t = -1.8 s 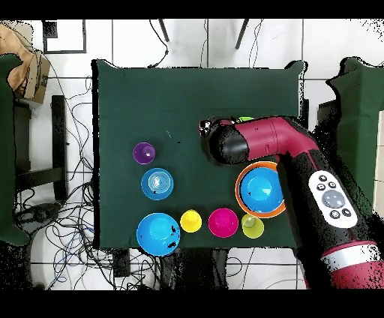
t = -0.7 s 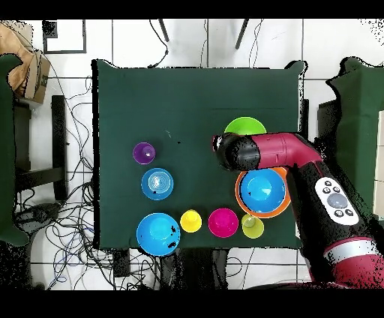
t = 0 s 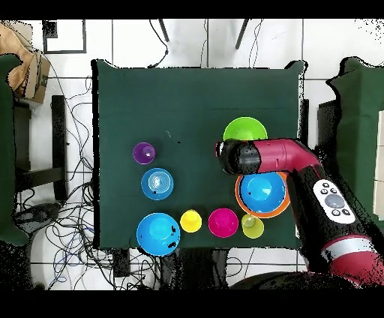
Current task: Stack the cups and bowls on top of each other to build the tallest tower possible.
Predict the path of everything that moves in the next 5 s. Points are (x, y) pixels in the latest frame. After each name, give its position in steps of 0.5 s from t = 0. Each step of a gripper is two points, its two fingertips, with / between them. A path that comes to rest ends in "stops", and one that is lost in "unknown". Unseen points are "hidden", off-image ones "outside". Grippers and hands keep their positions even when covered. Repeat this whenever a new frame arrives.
green bowl: (245, 139) (245, 139) (246, 138) (247, 138) (249, 137) (249, 136) (250, 136) (260, 137) (268, 138) (270, 139) (273, 138)
gripper: (223, 147)/(234, 147) (223, 148)/(234, 148) (225, 150)/(236, 151) (229, 153)/(240, 153) (232, 152)/(243, 152) (232, 152)/(243, 152) (232, 152)/(243, 152) (238, 146)/(246, 146) (247, 137)/(247, 137) (246, 137)/(246, 137) (249, 134)/(249, 134)

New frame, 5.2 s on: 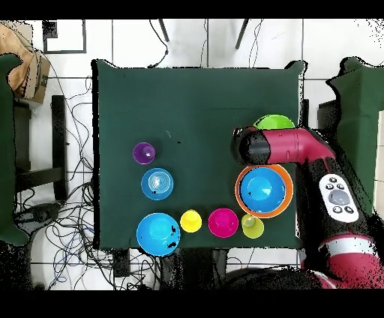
green bowl: (274, 137) (271, 128) (247, 120) (236, 119) (238, 118) (246, 121) (256, 129) (254, 139) (253, 151) (251, 153) (238, 157)
gripper: (250, 132)/(250, 132) (243, 122)/(243, 122) (218, 115)/(218, 115) (214, 114)/(214, 114) (216, 113)/(216, 113) (221, 114)/(221, 114) (229, 123)/(229, 123) (225, 136)/(225, 136) (227, 142)/(227, 142) (224, 144)/(224, 144) (212, 149)/(212, 149)

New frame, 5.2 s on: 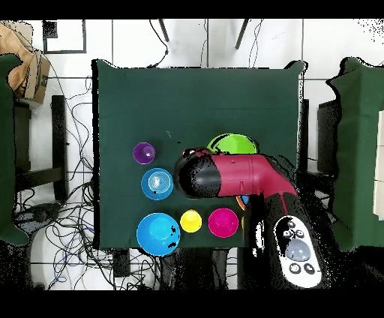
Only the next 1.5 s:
green bowl: (233, 159) (218, 159) (210, 147) (212, 134)
gripper: (207, 153)/(207, 153) (193, 156)/(193, 156) (182, 143)/(182, 143) (194, 118)/(194, 118)

